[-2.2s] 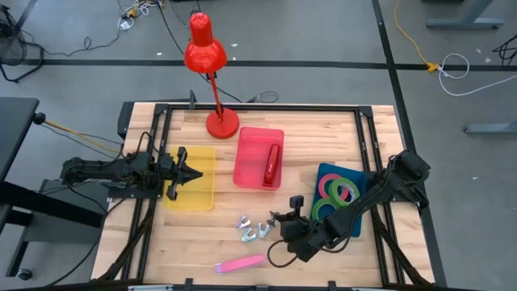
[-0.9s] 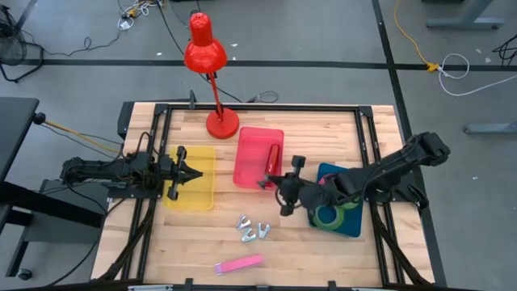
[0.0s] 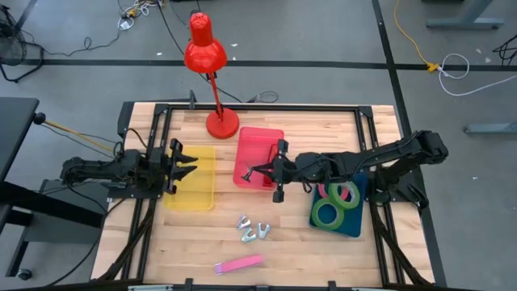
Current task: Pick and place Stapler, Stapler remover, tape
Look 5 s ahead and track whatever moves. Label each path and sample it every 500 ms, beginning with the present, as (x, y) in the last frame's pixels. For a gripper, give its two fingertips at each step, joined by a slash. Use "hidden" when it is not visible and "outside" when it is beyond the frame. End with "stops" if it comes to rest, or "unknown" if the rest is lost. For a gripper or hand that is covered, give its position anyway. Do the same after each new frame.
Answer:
dark grey staple remover: (247, 175) (246, 163) (244, 173) (245, 179) (246, 181) stops
robot's left gripper: (197, 159)/(196, 167) (197, 145)/(196, 163) (214, 149)/(212, 170) (232, 156)/(229, 177) (238, 157)/(235, 179) (248, 161)/(244, 182) (247, 163)/(243, 182) (246, 167)/(244, 179) (246, 169)/(245, 175) stops
robot's right gripper: (254, 168)/(254, 168) (252, 157)/(252, 157) (249, 164)/(249, 164) (250, 172)/(250, 172) stops

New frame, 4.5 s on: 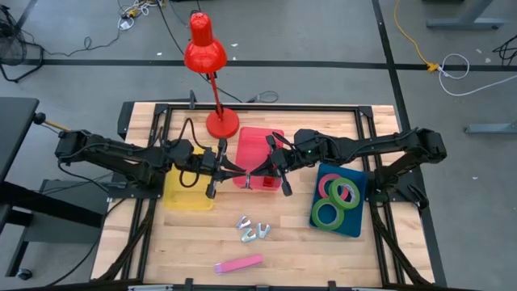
dark grey staple remover: (247, 182) (249, 182) (249, 181) (244, 176) (233, 169) (218, 162) (206, 156) stops
robot's left gripper: (245, 171)/(245, 173) (245, 173)/(245, 173) (245, 173)/(245, 173) (242, 170)/(242, 170) (229, 162)/(229, 162) (216, 156)/(216, 156) (204, 148)/(204, 148) (202, 145)/(203, 147) (202, 140)/(205, 147) (219, 154)/(220, 163) (222, 163)/(221, 172)
robot's right gripper: (252, 175)/(252, 175) (252, 175)/(252, 175) (252, 176)/(251, 172) (256, 179)/(253, 168) (260, 176)/(258, 167) (260, 176)/(258, 167) (260, 176)/(258, 167) (260, 176)/(258, 167) (260, 176)/(258, 167) (262, 178)/(260, 169) (267, 186)/(265, 178)

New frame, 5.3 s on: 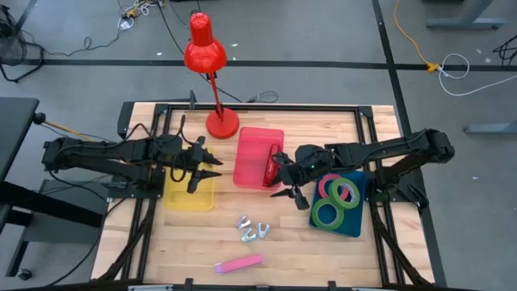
light blue staple remover: (263, 231) (263, 231) (263, 231) (263, 231) (263, 231) (263, 231) (263, 231) (263, 231) (263, 231) (262, 228) (259, 221)
robot's right gripper: (270, 196)/(267, 188) (269, 206)/(266, 197) (271, 222)/(266, 215) (273, 224)/(268, 218) (275, 232)/(269, 227) (273, 235)/(267, 230) (270, 233)/(266, 230) (270, 232)/(268, 230) (271, 232)/(267, 229) (268, 230)/(268, 229) (264, 223)/(264, 223)

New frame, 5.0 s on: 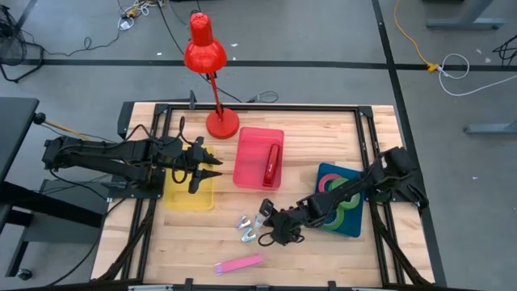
light blue staple remover: (259, 221) (258, 201) (256, 181) (254, 160) (254, 155) stops
robot's left gripper: (222, 164)/(222, 173) (222, 164)/(222, 173) (225, 161)/(224, 171) (226, 149)/(225, 161) (223, 143)/(223, 157) (235, 137)/(237, 159) (239, 140)/(240, 162) (239, 137)/(242, 160) (251, 140)/(253, 162) (252, 144)/(253, 160) (252, 147)/(253, 157)
robot's right gripper: (264, 223)/(264, 223) (256, 206)/(256, 206) (257, 190)/(257, 190) (261, 168)/(261, 168) (260, 160)/(261, 160) stops

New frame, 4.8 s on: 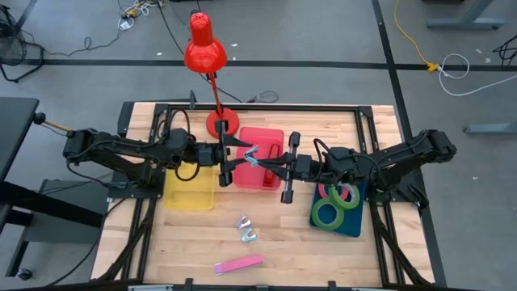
light blue staple remover: (251, 156) (251, 156) (252, 154) (252, 155) (252, 155) (251, 152) (250, 150) (236, 162) (221, 171) (202, 174) (202, 174)
robot's left gripper: (252, 146)/(253, 158) (252, 148)/(253, 156) (252, 148)/(252, 155) (252, 150)/(253, 153) (252, 151)/(253, 152) (253, 148)/(253, 149) (247, 144)/(247, 145) (233, 155)/(233, 156) (217, 166)/(217, 167) (197, 171)/(197, 172) (196, 168)/(196, 172)
robot's right gripper: (258, 162)/(258, 161) (258, 162)/(258, 162) (258, 159)/(258, 159) (258, 159)/(258, 159) (258, 159)/(258, 159) (257, 166)/(259, 156) (260, 164)/(263, 154) (263, 175)/(264, 168) (264, 181)/(265, 174) stops

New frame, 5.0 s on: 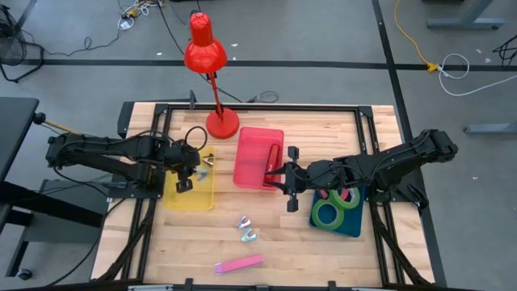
robot's left gripper: (196, 168)/(196, 172) (208, 166)/(209, 177) (215, 167)/(215, 178) stops
robot's right gripper: (265, 181)/(265, 174) (267, 182)/(267, 175) (278, 168)/(278, 163) (279, 153)/(279, 151) (285, 159)/(285, 158) (300, 169)/(300, 168) (311, 172)/(310, 171) (313, 172)/(313, 171) (313, 168)/(313, 167) (315, 167)/(315, 166) (318, 168)/(318, 167)

